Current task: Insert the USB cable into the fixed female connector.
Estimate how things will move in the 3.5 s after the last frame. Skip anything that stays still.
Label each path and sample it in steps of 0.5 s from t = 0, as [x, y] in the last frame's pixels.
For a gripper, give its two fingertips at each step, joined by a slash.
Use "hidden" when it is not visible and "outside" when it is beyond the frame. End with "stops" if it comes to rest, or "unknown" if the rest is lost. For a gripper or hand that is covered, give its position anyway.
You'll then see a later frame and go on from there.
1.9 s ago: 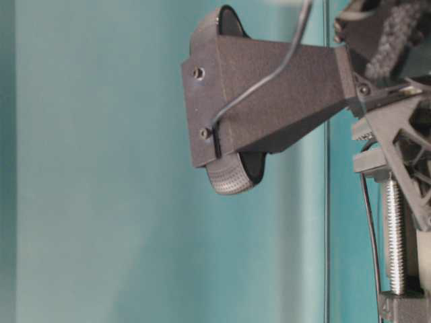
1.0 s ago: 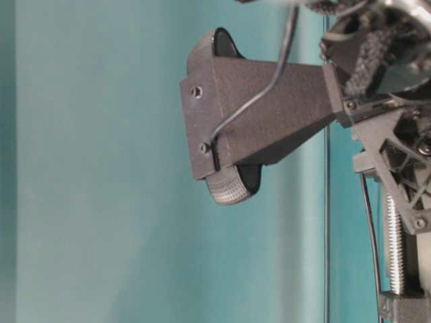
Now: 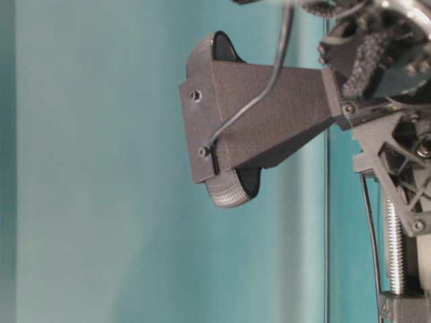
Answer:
right gripper: [412, 133]/[411, 120] [412, 133]/[411, 120] [411, 140]/[409, 113] [412, 146]/[410, 107] [394, 121]/[404, 83] [352, 57]/[412, 35] outside outside

